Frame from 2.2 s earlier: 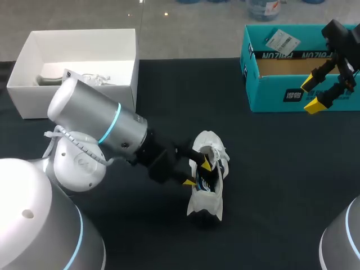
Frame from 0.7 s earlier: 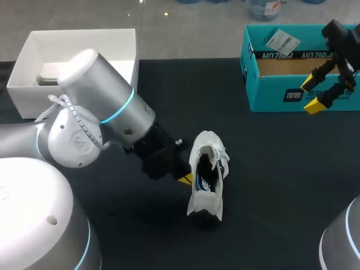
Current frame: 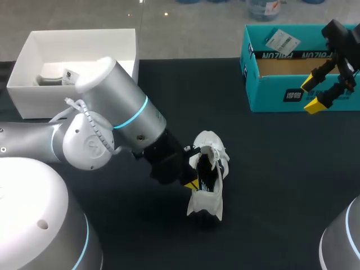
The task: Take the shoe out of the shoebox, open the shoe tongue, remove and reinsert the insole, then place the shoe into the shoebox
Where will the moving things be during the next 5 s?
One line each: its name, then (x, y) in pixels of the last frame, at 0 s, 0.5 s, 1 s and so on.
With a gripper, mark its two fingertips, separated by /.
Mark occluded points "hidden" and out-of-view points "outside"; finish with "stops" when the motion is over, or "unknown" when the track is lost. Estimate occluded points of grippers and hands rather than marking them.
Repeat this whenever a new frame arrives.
robot's left gripper: (198, 187)/(197, 187) (200, 185)/(200, 186) (206, 185)/(206, 185) (206, 181)/(205, 182) (202, 185)/(201, 185) (203, 198)/(202, 198) (209, 188)/(209, 188) (206, 191)/(205, 191) (212, 186)/(212, 186) (218, 169)/(217, 169) (212, 173)/(211, 173)

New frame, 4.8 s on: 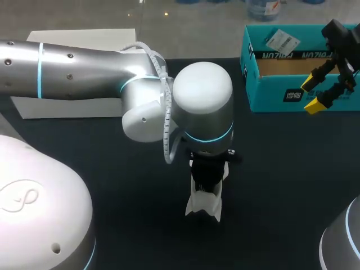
robot's left gripper: (216, 171)/(215, 171) (208, 172)/(207, 172) (206, 172)/(206, 172) (214, 172)/(196, 169) (223, 179)/(194, 173) (225, 176)/(194, 170) (224, 151)/(195, 147) (206, 155)/(201, 154) (199, 167)/(199, 167) (204, 158)/(204, 158) (203, 170)/(202, 170)

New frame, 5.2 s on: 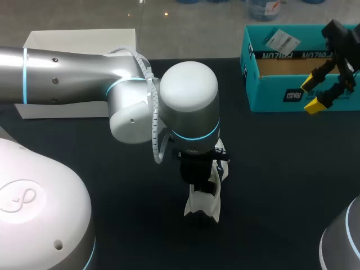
robot's left gripper: (203, 170)/(203, 170) (198, 166)/(197, 166) (187, 170)/(182, 173) (196, 166)/(169, 177) (190, 166)/(163, 181) (183, 171)/(164, 194) (181, 181)/(167, 207) (198, 188)/(187, 215) (205, 191)/(198, 218) (204, 190)/(198, 217) (206, 192)/(201, 215)

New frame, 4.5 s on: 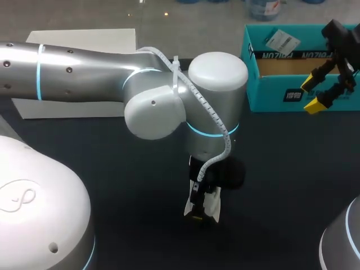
white sneaker: (206, 178) (207, 177) (208, 176) (205, 161) (198, 132) (201, 109) (204, 108) (200, 103) (169, 78) (132, 52) (112, 39)
robot's left gripper: (204, 190)/(198, 217) (206, 192)/(201, 215) (203, 203)/(202, 209) (196, 196)/(195, 199) (181, 165)/(180, 168) (185, 147)/(184, 151) (185, 147)/(184, 150) (181, 142)/(180, 145) (152, 115)/(151, 118) (112, 75)/(111, 77) (94, 59)/(93, 61)

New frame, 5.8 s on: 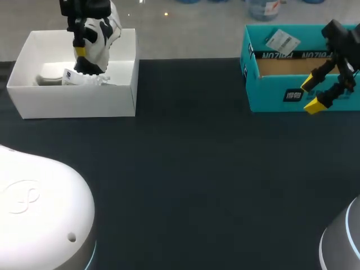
white sneaker: (98, 34) (98, 34) (98, 33) (101, 29) (99, 30) (97, 31) (94, 32) (93, 35) (88, 39) (83, 42) (82, 47)
black insole: (96, 36) (96, 36) (95, 35) (97, 33) (93, 34) (90, 35) (86, 37) (85, 39) (81, 43) (77, 46) (76, 51)
robot's left gripper: (83, 54)/(82, 55) (83, 54)/(82, 56) (81, 53)/(80, 55) (76, 47)/(74, 49) (69, 35)/(66, 36) (53, 30)/(49, 30) (50, 31)/(47, 31) (48, 27)/(44, 26) (36, 27)/(33, 26) (36, 29)/(33, 29) (42, 36)/(39, 36)

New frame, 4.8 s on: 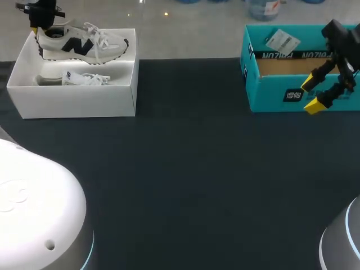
white sneaker: (80, 44) (82, 54) (82, 64) (82, 69) stops
black insole: (75, 48) (76, 57) (77, 68) (77, 73) stops
robot's left gripper: (40, 33)/(37, 33) (43, 42)/(40, 42) (44, 55)/(41, 54) (45, 62)/(42, 61) (56, 61)/(34, 56) (55, 48)/(28, 47) (47, 57)/(20, 55) (42, 73)/(15, 71) (48, 82)/(21, 80) (50, 81)/(24, 80) (50, 84)/(26, 82)

